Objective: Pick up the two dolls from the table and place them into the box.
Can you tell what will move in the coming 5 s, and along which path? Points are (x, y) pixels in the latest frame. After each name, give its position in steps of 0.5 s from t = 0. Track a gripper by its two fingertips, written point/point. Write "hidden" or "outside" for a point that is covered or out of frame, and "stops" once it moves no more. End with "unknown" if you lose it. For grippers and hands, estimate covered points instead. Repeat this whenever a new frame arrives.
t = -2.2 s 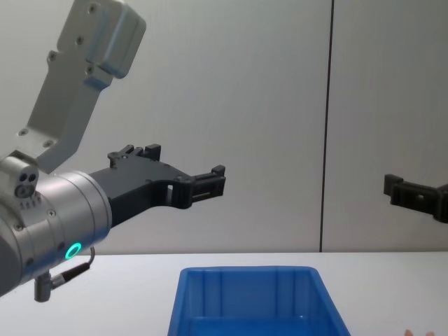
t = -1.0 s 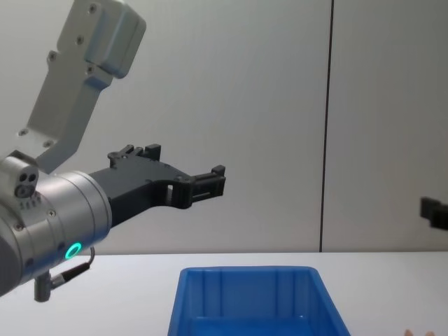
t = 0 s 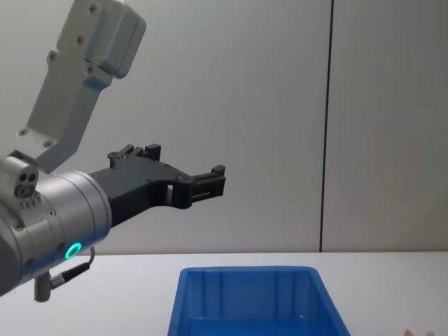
brown toy lion: hidden hidden hidden hidden hidden (444, 278) (413, 217) (349, 206) (318, 265) (286, 324) (280, 335)
robot's right gripper: outside outside outside outside outside outside (415, 244)/(430, 238) (339, 225)/(353, 219) (276, 256)/(302, 243) (280, 257)/(327, 237) (340, 267)/(390, 249)

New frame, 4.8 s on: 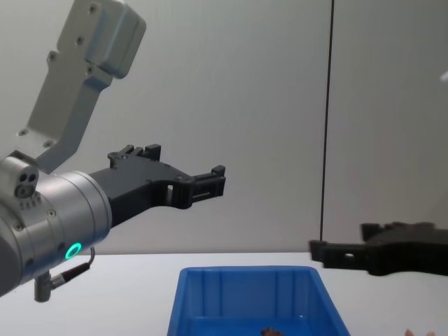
pink toy pig: (430, 335) (430, 335) (430, 335) (430, 335) (428, 335) (421, 335) (410, 326) (388, 279) (327, 253) hidden hidden
robot's right gripper: (314, 258)/(363, 240) (377, 287)/(429, 270) (414, 333)/outside outside outside outside outside (388, 291)/(408, 285) (323, 241)/(342, 235) (274, 259)/(310, 246) (284, 255)/(333, 238)

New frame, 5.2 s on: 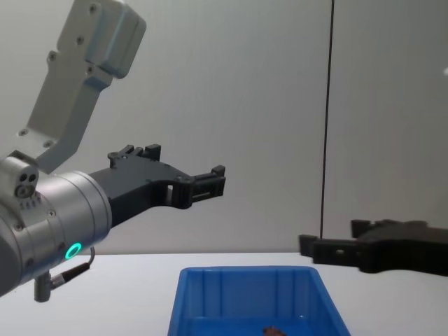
blue ball: hidden hidden hidden hidden hidden hidden hidden hidden hidden (91, 335) (101, 283)
robot's left gripper: (157, 152)/(217, 174) (157, 153)/(217, 174) (129, 170)/(191, 191) (81, 224)/(146, 243) (66, 269)/(130, 288) (65, 298)/(125, 318) (69, 321)/outside outside outside outside (96, 262)/(109, 267)
robot's right gripper: (305, 253)/(354, 236) (344, 253)/(392, 237) (356, 253)/(404, 236) (360, 253)/(408, 236) stops

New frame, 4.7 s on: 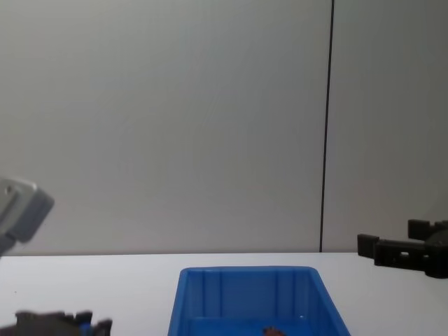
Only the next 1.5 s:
blue ball: (91, 335) (108, 248) (166, 201) (206, 225)
robot's left gripper: (89, 322)/(105, 329) (108, 227)/(118, 232) (167, 181)/(175, 185) (205, 200)/(220, 206)

